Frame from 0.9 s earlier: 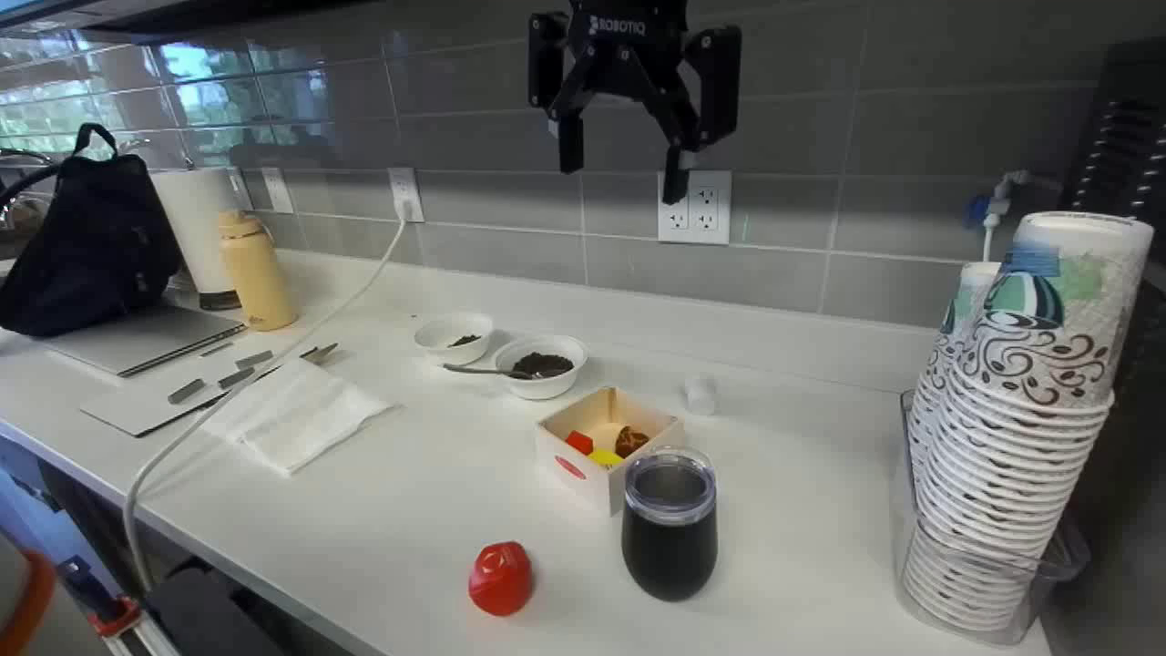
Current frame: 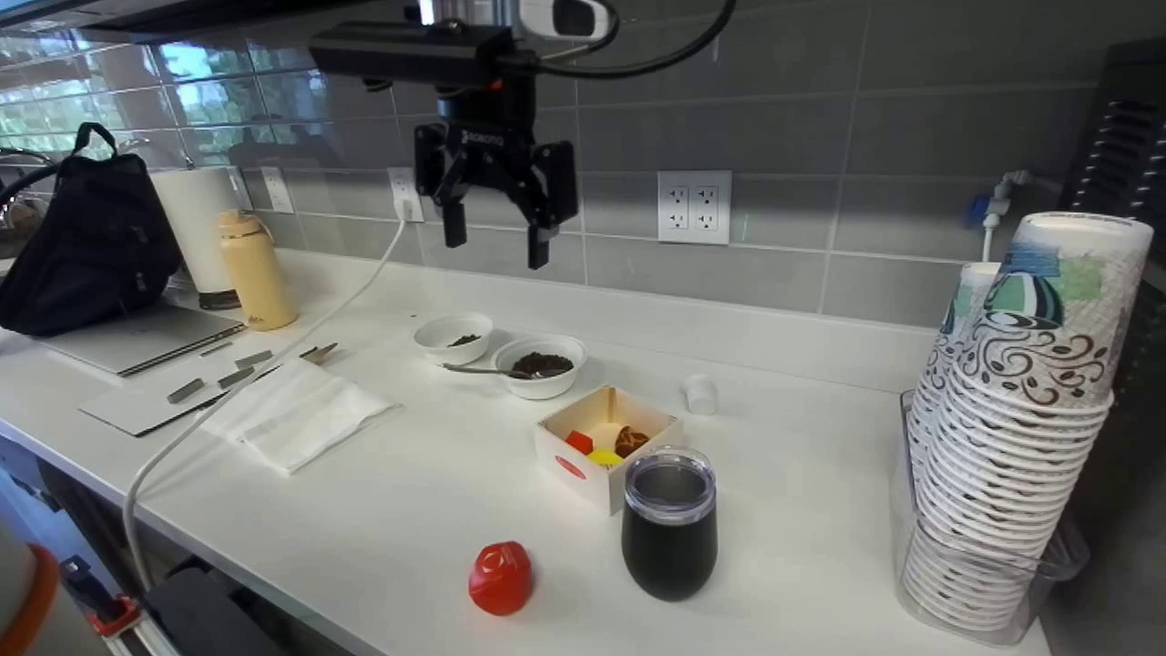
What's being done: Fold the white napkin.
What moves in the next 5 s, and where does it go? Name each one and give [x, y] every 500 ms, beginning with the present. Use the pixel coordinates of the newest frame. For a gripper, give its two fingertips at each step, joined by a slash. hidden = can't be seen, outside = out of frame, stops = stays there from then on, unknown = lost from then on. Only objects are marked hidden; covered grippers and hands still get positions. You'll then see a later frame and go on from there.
white napkin: [297, 414] [297, 414] [297, 414] [297, 414] [297, 414] [298, 414] [305, 412] [316, 409] [333, 386] [359, 389] [388, 421]
gripper: [539, 267]/[462, 249] [384, 309]/[325, 295] [279, 364]/[235, 353] [280, 405]/[236, 391] [300, 413]/[256, 399] [306, 425]/[264, 413] [306, 416]/[286, 411] [311, 405]/[309, 405] [316, 367]/[314, 367] [344, 346]/[342, 347] [372, 381]/[371, 383]

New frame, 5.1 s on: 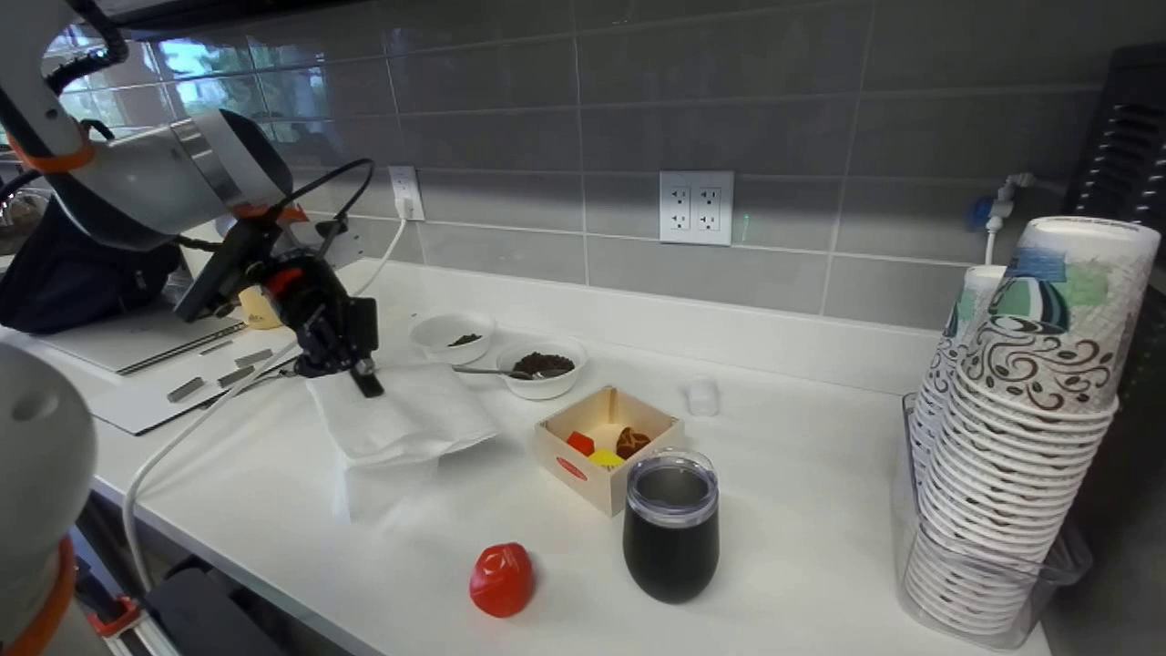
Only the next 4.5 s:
white napkin: [395, 432] [373, 442] [345, 432] [340, 435] [339, 440] [339, 441] [339, 441] [340, 444] [343, 444] [349, 438]
gripper: [378, 392]/[376, 394] [353, 415]/[351, 417] [322, 401]/[320, 401] [319, 421]/[302, 424] [331, 392]/[284, 388] [367, 392]/[310, 391] [374, 415]/[317, 413] [390, 440]/[334, 436] [394, 438]/[337, 435] [394, 401]/[337, 400]

